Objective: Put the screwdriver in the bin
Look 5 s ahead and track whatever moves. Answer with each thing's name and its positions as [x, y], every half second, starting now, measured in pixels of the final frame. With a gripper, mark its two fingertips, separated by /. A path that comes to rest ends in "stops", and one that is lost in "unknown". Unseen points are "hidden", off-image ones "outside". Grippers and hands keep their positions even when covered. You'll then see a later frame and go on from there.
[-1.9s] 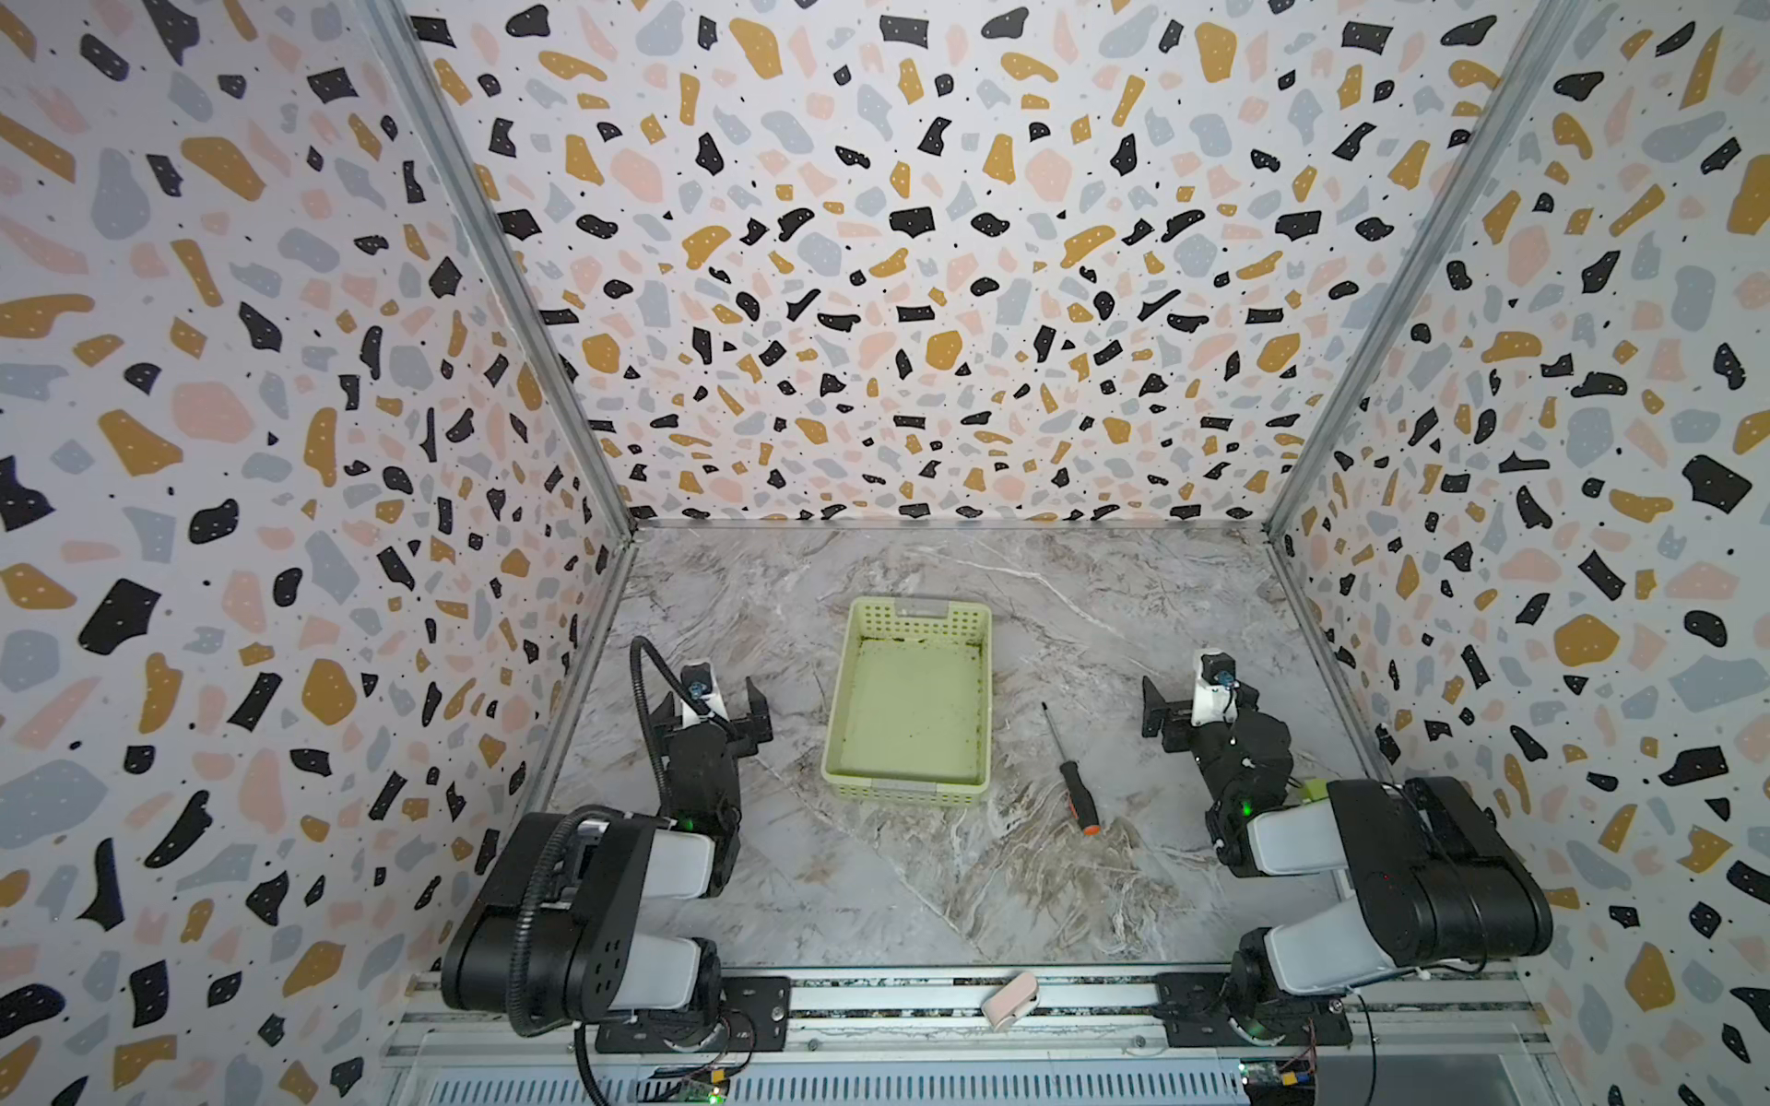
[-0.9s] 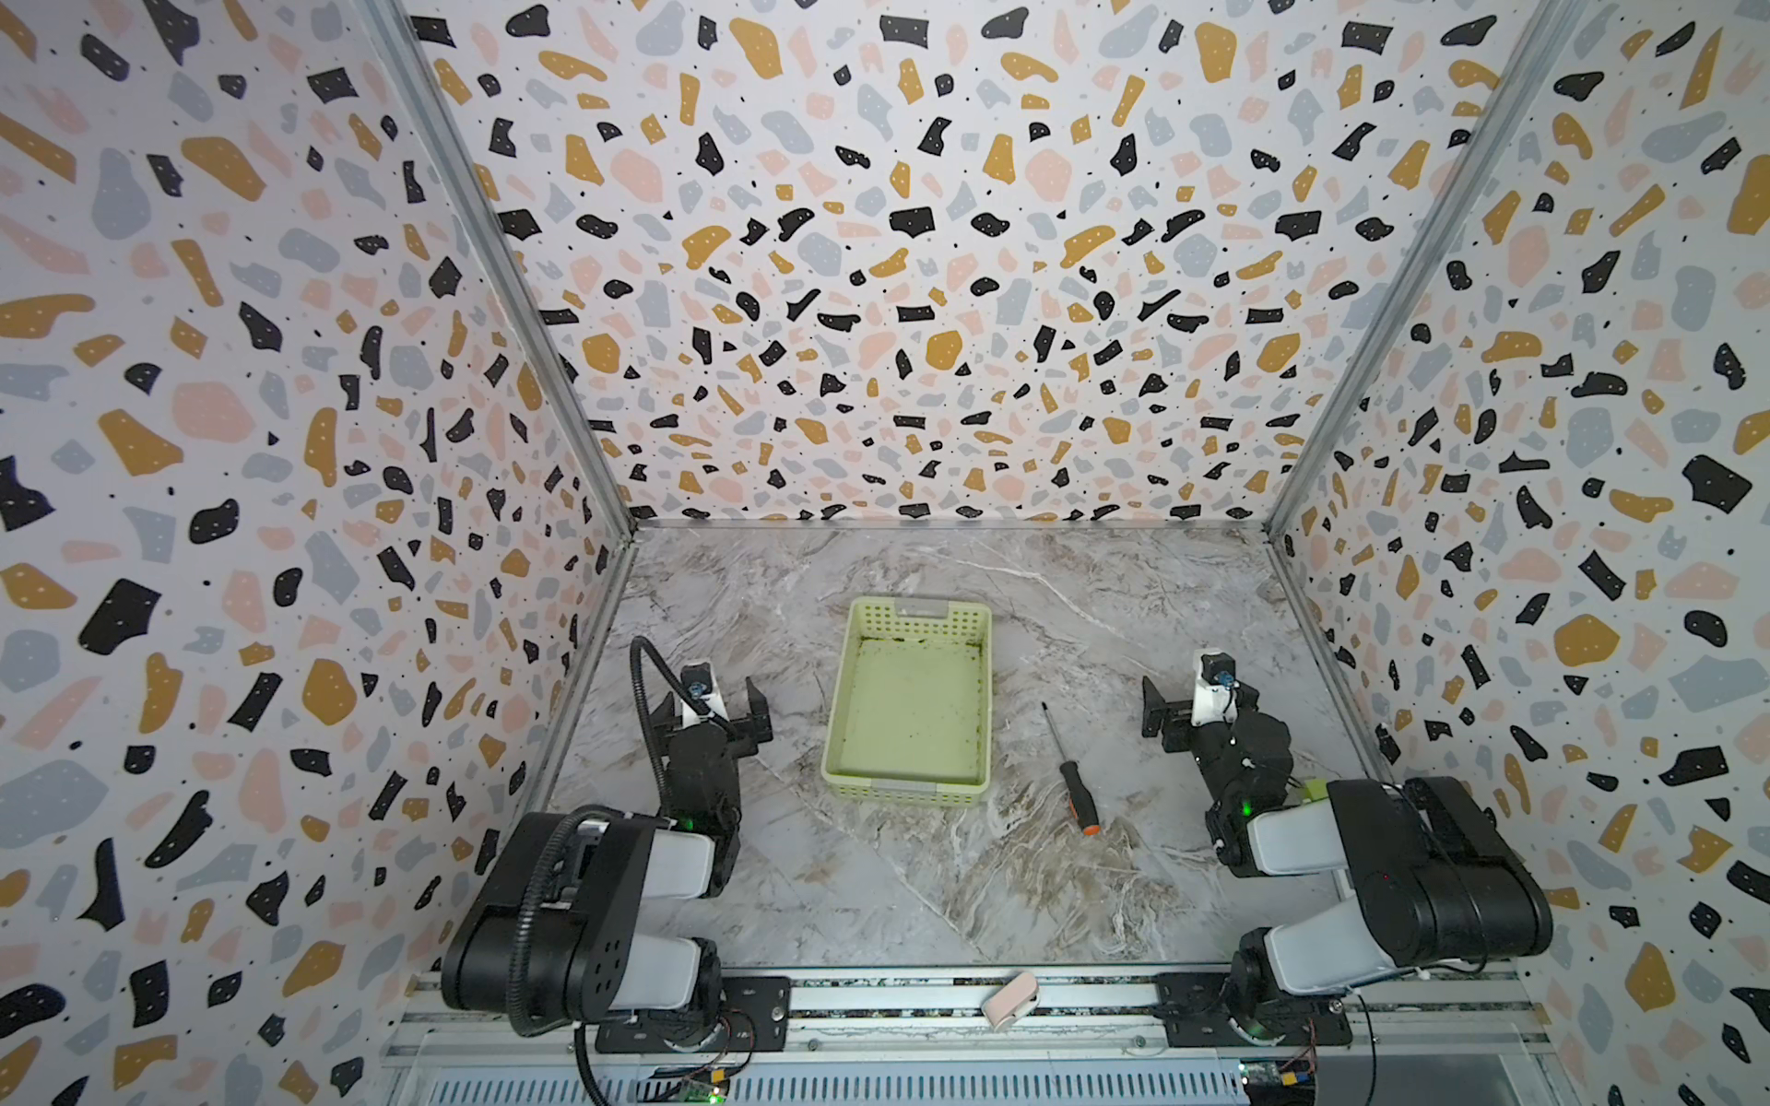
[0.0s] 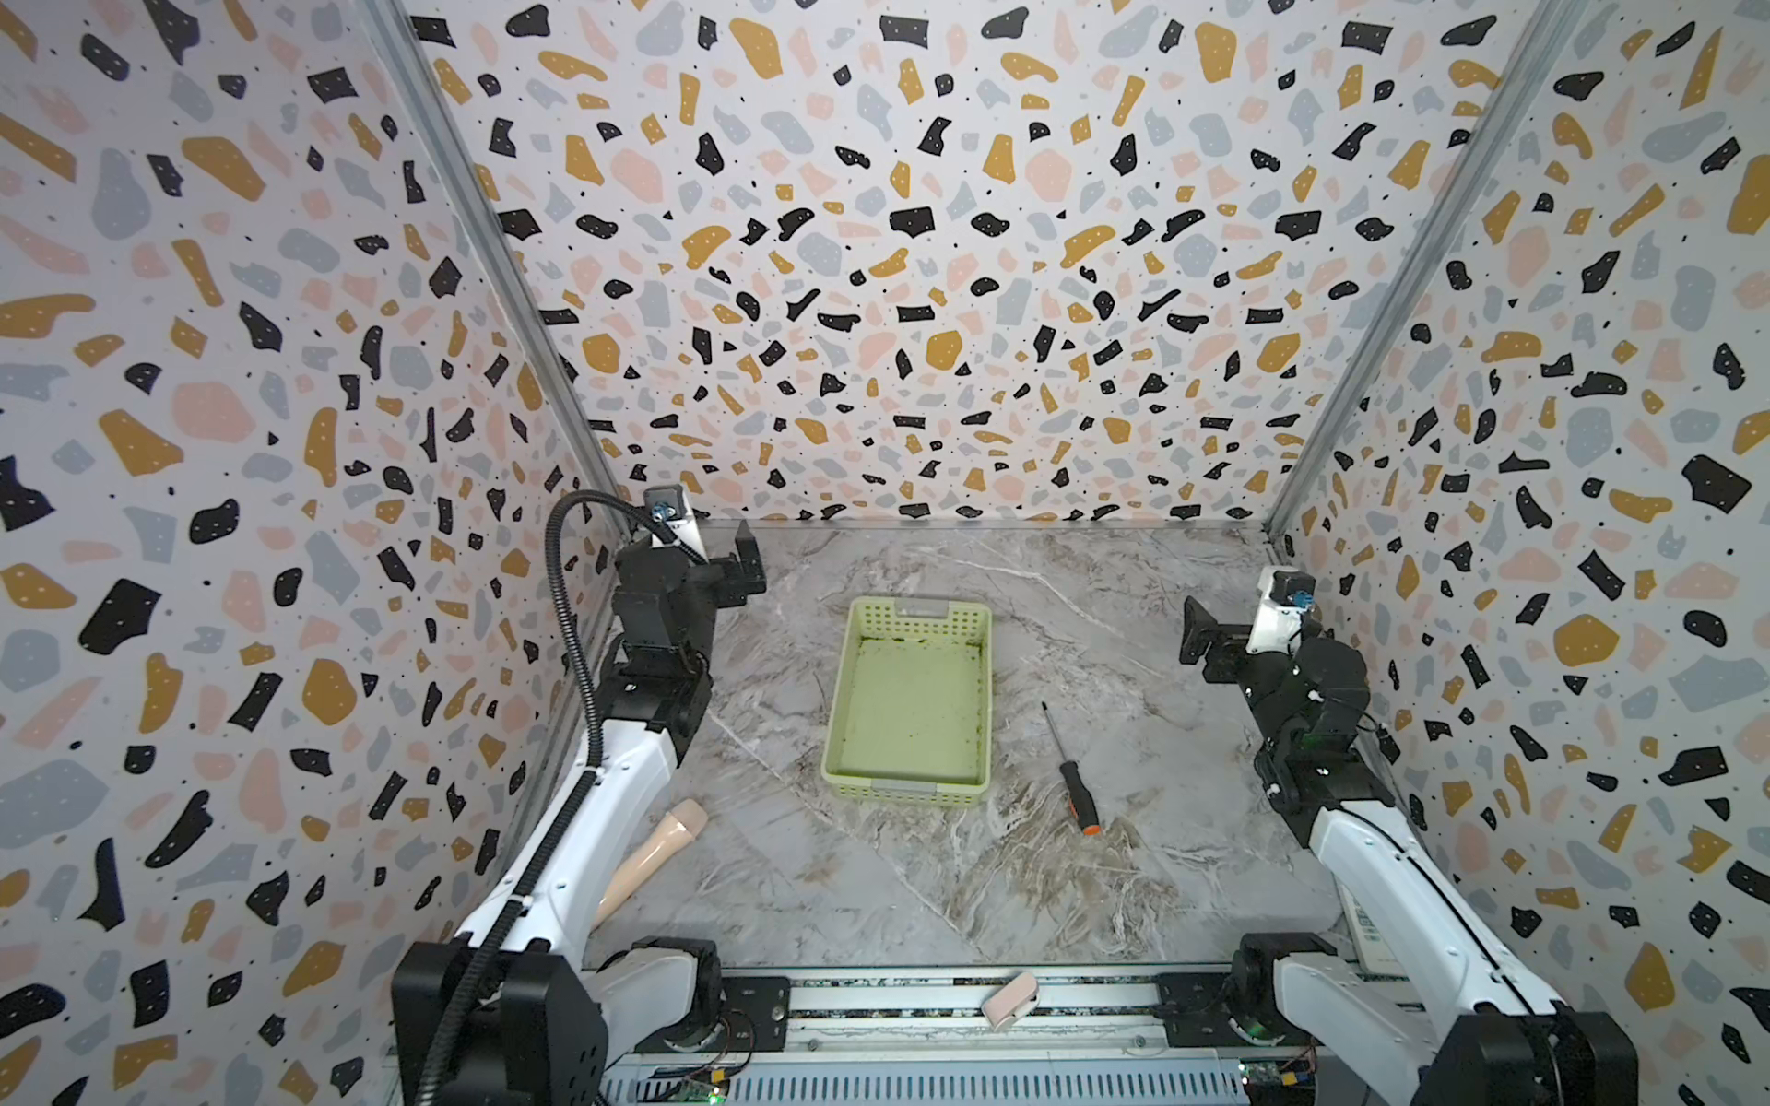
black and orange screwdriver: [1070, 774] [1070, 774] [1070, 774] [1070, 774] [1070, 774] [1070, 774] [1070, 774] [1072, 774] [1075, 769] [1076, 731] [1033, 665]
left gripper: [661, 525]/[744, 520] [697, 560]/[770, 560] stops
right gripper: [1189, 597]/[1269, 600] [1110, 630]/[1186, 633] [1071, 716]/[1139, 716] [1061, 764]/[1125, 761] [1054, 807]/[1115, 799] [1057, 816]/[1115, 805] [1064, 816]/[1107, 807] [1069, 816]/[1102, 807] [1070, 812]/[1102, 804] [1069, 780]/[1102, 772] [1026, 721]/[1058, 712]

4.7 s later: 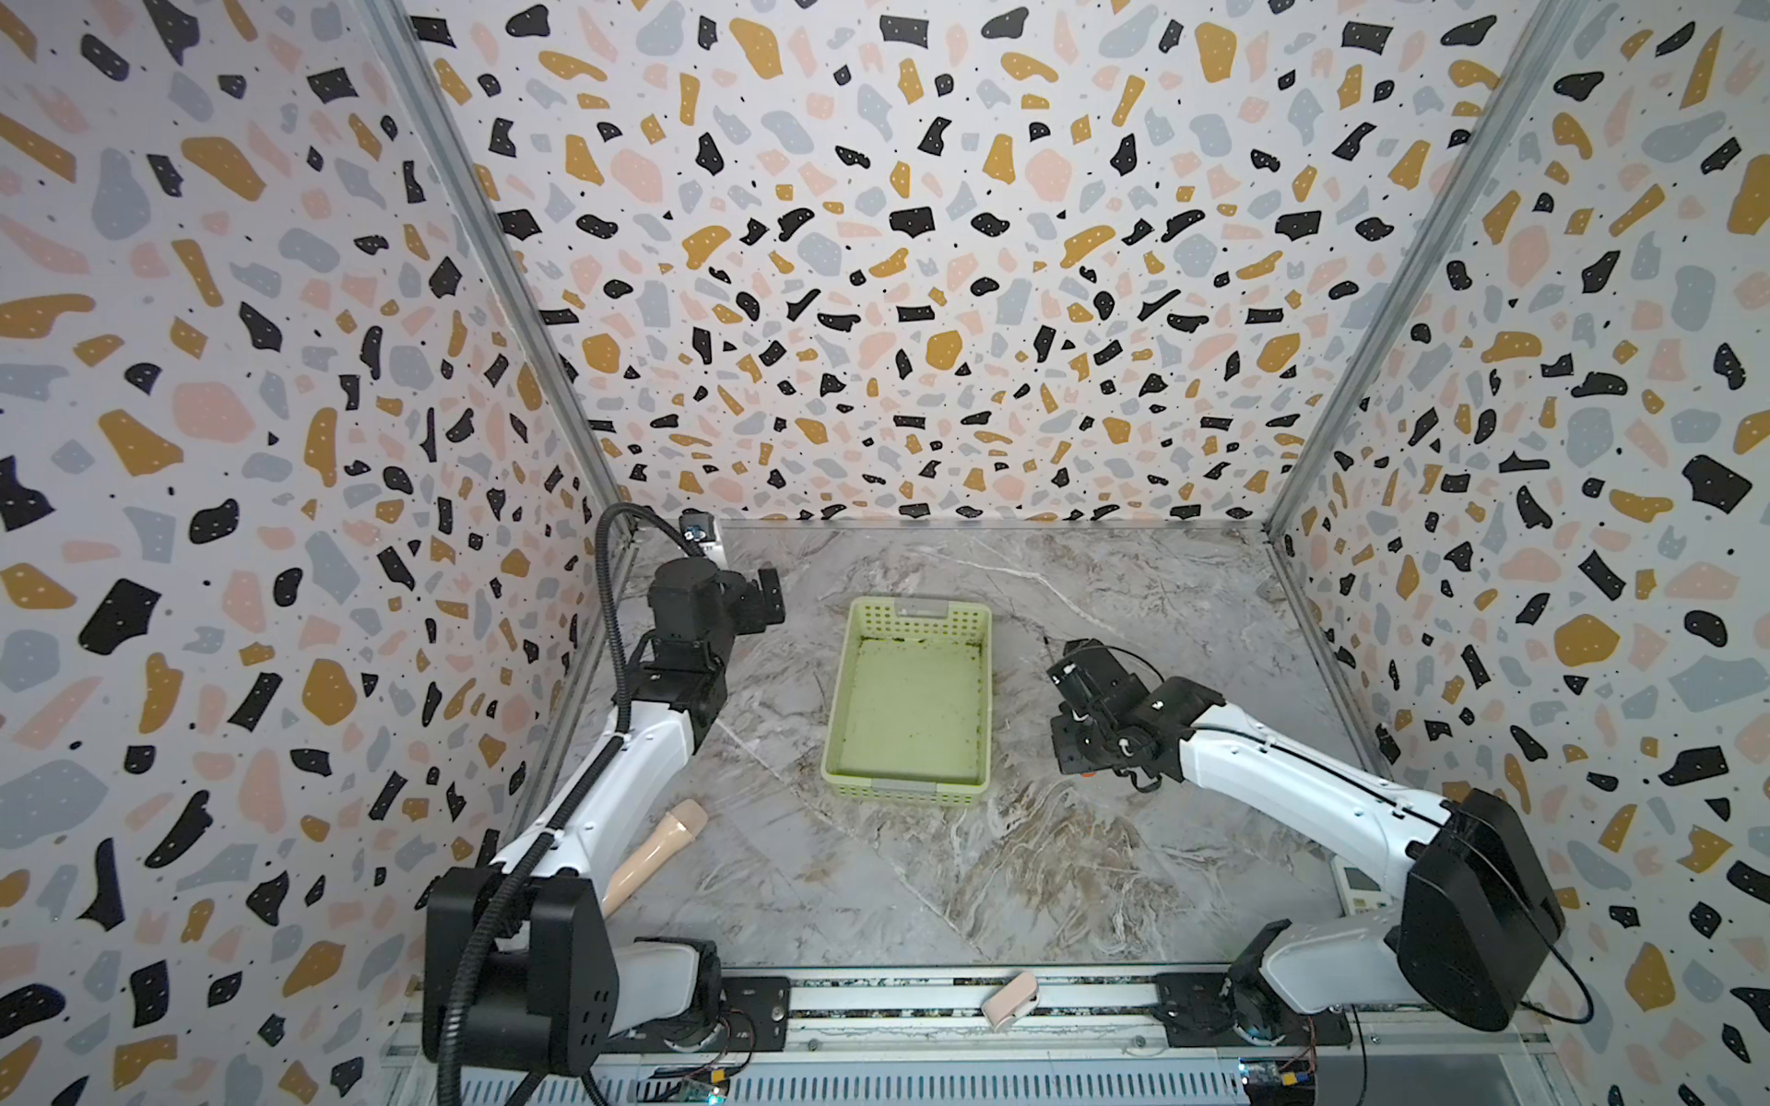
black and orange screwdriver: [1076, 708] [1004, 636] [910, 661] [907, 677] [907, 680] [907, 686] stops
left gripper: [703, 567]/[772, 567] [703, 567]/[772, 567] [703, 570]/[772, 570] [703, 570]/[772, 570] [703, 570]/[772, 570] [703, 570]/[772, 570] [703, 570]/[772, 570] [703, 570]/[772, 570] [703, 570]/[772, 570] [703, 596]/[774, 594] [681, 648]/[757, 641]
right gripper: [1067, 760]/[1101, 752] [998, 694]/[1029, 686] [915, 708]/[943, 700] [913, 722]/[940, 713] [913, 724]/[940, 716] [915, 728]/[940, 718] [912, 730]/[945, 719] [908, 693]/[961, 682] [1020, 652]/[1087, 647] [1128, 662]/[1201, 664] [1154, 676]/[1228, 677]

